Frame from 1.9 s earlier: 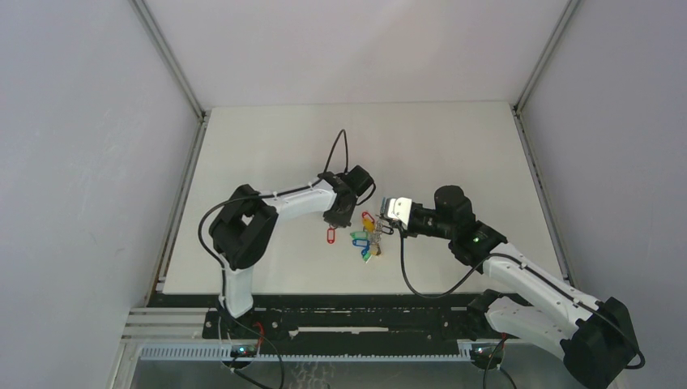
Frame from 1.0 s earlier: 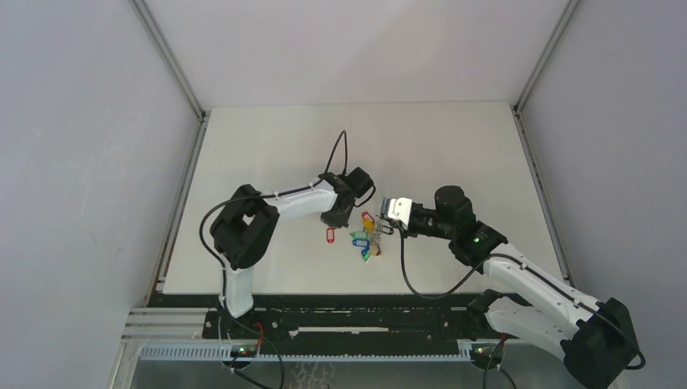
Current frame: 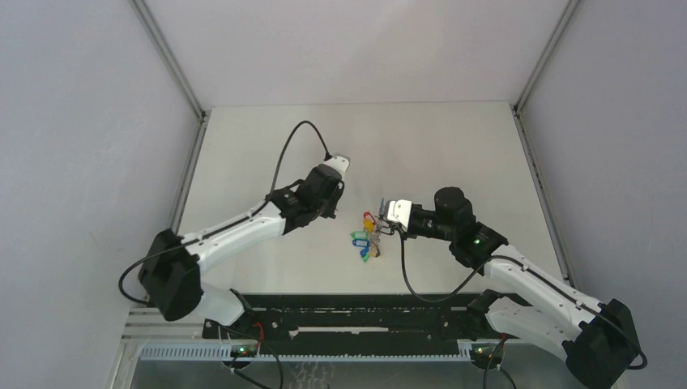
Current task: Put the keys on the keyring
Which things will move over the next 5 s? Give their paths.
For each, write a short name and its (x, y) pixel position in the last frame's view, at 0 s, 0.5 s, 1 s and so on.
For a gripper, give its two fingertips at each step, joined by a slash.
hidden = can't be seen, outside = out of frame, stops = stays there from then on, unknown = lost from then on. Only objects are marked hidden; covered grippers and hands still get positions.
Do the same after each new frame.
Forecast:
key with red tag: hidden (333, 192) (345, 207) (353, 219) (356, 224) (358, 227) stops
robot's left gripper: (331, 202)/(331, 202) (335, 185)/(335, 185) (350, 204)/(350, 204) (354, 213)/(354, 213) (356, 221)/(356, 221) (359, 224)/(359, 224) stops

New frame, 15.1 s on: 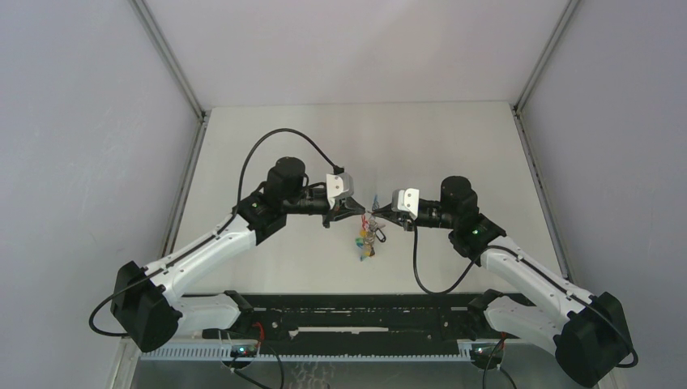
key with red tag: (364, 219) (364, 219) (364, 219) (364, 219) (364, 220) (366, 220) (365, 221) (362, 220) (349, 215) (321, 210) (290, 208)
large keyring with coloured keys: (369, 232) (369, 232) (369, 232) (369, 232) (369, 233) (370, 233) (371, 232) (373, 230) (372, 229) (371, 223) (371, 216)
robot's left gripper: (365, 211)/(365, 211) (365, 211)/(365, 211) (365, 212)/(365, 212) (367, 212)/(367, 212) (370, 213)/(370, 213) (369, 214)/(369, 214) (367, 212)/(367, 212) (365, 213)/(365, 213) (349, 210)/(349, 210) (321, 202)/(321, 202) (289, 200)/(289, 200)
robot's right gripper: (371, 213)/(371, 212) (371, 213)/(371, 212) (371, 213)/(371, 213) (371, 214)/(371, 213) (370, 215)/(370, 214) (371, 212)/(371, 211) (373, 209)/(373, 208) (376, 203)/(376, 203) (371, 203)/(371, 203) (360, 207)/(360, 207) (340, 219)/(340, 218)

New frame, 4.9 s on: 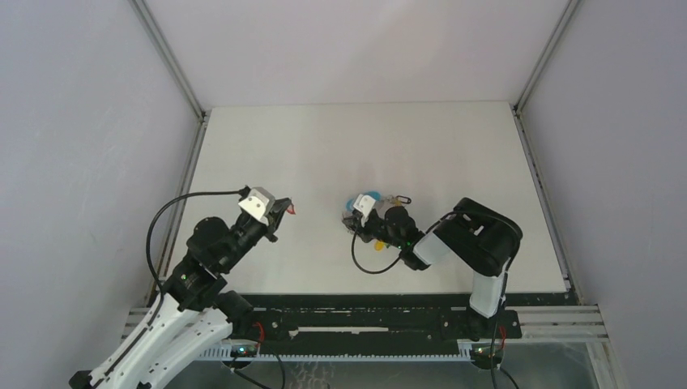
key with red tag: (291, 208) (280, 205) (269, 201) (266, 200) (261, 199) (259, 199) stops
large keyring with coloured keys: (371, 216) (365, 218) (363, 223) stops
robot's left gripper: (290, 199)/(290, 199) (278, 196)/(278, 196) (264, 192)/(264, 192) (263, 191)/(263, 191) (256, 190)/(256, 190) (254, 189)/(254, 189) stops
robot's right gripper: (342, 219)/(342, 219) (331, 218)/(331, 217) (326, 229)/(326, 229) (329, 232)/(330, 230) (322, 228)/(325, 221) (328, 234)/(331, 228) (330, 235)/(331, 232) (328, 234)/(328, 233) (327, 236)/(328, 233) stops

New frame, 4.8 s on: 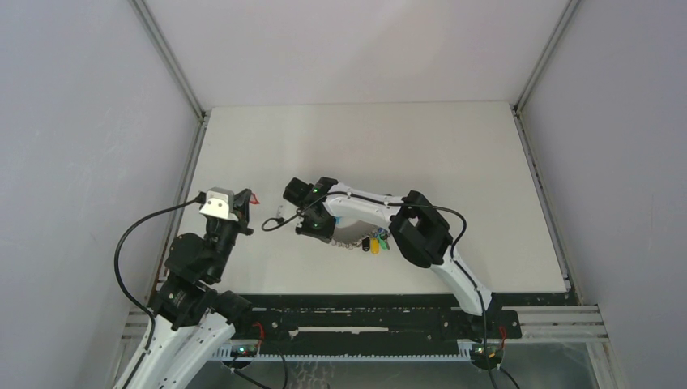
key with red tag: (254, 199) (254, 199) (258, 199) (265, 199) (277, 200) stops
large keyring with coloured keys: (360, 228) (360, 228) (361, 228) (363, 227) (362, 223) (385, 207) (383, 223) (371, 230) (362, 231) stops
robot's left gripper: (249, 189)/(249, 189) (249, 189)/(249, 189) (250, 189)/(250, 189) (260, 189)/(260, 189) (276, 191)/(276, 191) (277, 190)/(277, 190) (276, 190)/(276, 190) (284, 194)/(284, 194) (277, 192)/(277, 192) stops
robot's right gripper: (327, 241)/(328, 238) (330, 239)/(330, 238) (329, 239)/(329, 238) (333, 224)/(333, 224) (338, 208)/(338, 207) (392, 175)/(393, 175) (380, 192)/(380, 192) (350, 201)/(350, 201) (326, 216)/(326, 215) (317, 221)/(317, 221) (317, 221)/(318, 217)

